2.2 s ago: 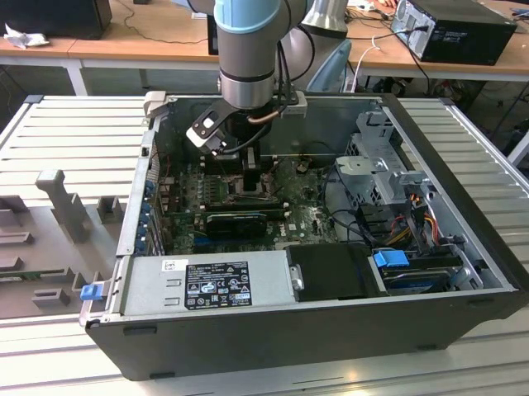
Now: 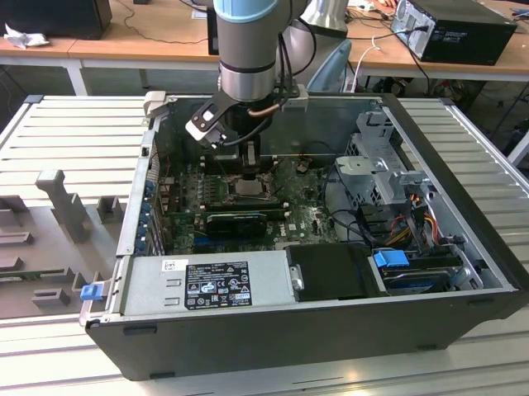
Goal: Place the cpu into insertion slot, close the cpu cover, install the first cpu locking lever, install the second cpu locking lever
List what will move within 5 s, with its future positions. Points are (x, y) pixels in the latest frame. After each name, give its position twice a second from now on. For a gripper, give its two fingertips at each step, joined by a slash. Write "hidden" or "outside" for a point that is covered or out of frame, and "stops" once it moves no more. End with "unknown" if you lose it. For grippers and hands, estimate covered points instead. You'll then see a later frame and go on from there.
gripper: (249, 180)/(249, 180) (250, 179)/(249, 179) (252, 180)/(252, 180) (255, 177)/(255, 177) (258, 168)/(258, 168) (262, 167)/(262, 167) (265, 164)/(265, 164) (277, 164)/(277, 163) (295, 163)/(294, 162) (304, 165)/(304, 165) (302, 169)/(302, 169)

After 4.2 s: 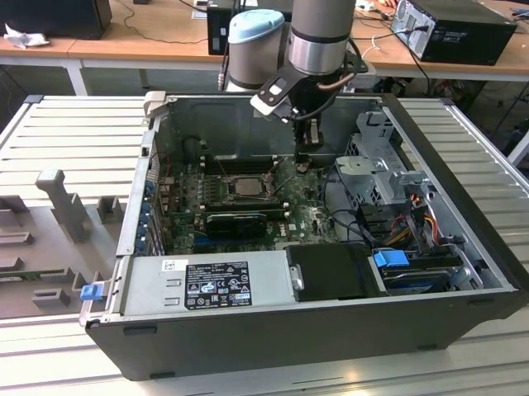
metal CPU socket cover: (279, 177) (279, 177) (279, 177) (279, 177) (278, 176) (275, 175) (273, 174) (271, 174) (269, 174) (263, 177) (249, 186)
gripper: (300, 163)/(300, 162) (303, 167)/(303, 167) (302, 169)/(302, 169) (300, 169)/(300, 169) (296, 170)/(296, 169) (294, 170)/(294, 169) (291, 170)/(291, 169) (287, 170)/(287, 170) (282, 170)/(282, 170) (279, 170)/(279, 170) (274, 170)/(274, 170)

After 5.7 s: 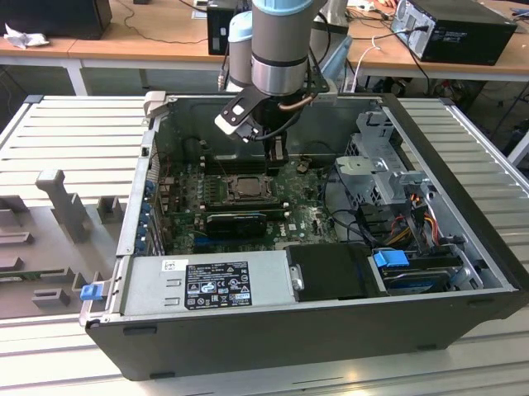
gripper: (272, 176)/(272, 176) (269, 178)/(269, 178) (262, 178)/(262, 178) (251, 179)/(251, 178) (248, 179)/(248, 179) (247, 179)/(247, 178) (247, 175)/(247, 175) (247, 173)/(247, 173) (248, 166)/(248, 166) (248, 161)/(248, 160) (248, 159)/(248, 159)

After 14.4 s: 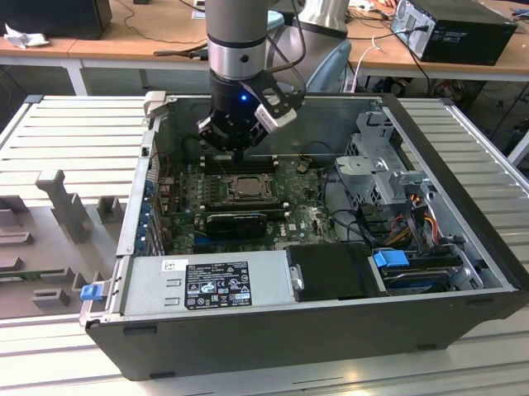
gripper: (237, 166)/(237, 166) (237, 167)/(236, 167) (237, 167)/(236, 167) (234, 166)/(234, 166) (228, 165)/(227, 165) (223, 165)/(223, 165) (212, 165)/(211, 165) (206, 160)/(206, 160) (207, 157)/(206, 157) (209, 157)/(209, 157) (212, 157)/(211, 157)

